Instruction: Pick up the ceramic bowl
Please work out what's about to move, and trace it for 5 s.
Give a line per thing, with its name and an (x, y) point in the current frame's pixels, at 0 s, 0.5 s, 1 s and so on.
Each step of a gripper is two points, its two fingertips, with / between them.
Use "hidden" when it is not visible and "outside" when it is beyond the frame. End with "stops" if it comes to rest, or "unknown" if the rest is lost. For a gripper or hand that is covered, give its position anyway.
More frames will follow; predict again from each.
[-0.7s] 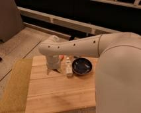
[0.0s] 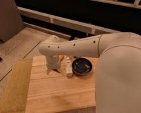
robot gripper: (48, 75)/(62, 74) (48, 75)/(62, 74) (48, 75)/(62, 74) (51, 73)/(65, 72) (56, 70)/(70, 68) (63, 68)/(78, 68) (73, 68)/(88, 69) (80, 68)/(96, 71) (74, 68)/(89, 71) (74, 65)/(88, 69) (85, 65)/(99, 68)

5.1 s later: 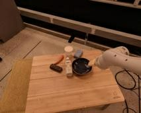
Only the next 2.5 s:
black ceramic bowl: (82, 66) (82, 66) (82, 66) (82, 67) (79, 68) (79, 68)
small white bottle: (69, 68) (69, 68) (69, 68) (69, 68) (66, 68) (64, 68)
robot gripper: (88, 65)/(101, 69) (89, 67)/(102, 71) (85, 68)/(97, 72) (83, 71)/(93, 73) (83, 73)/(88, 73) (86, 69)/(88, 70)

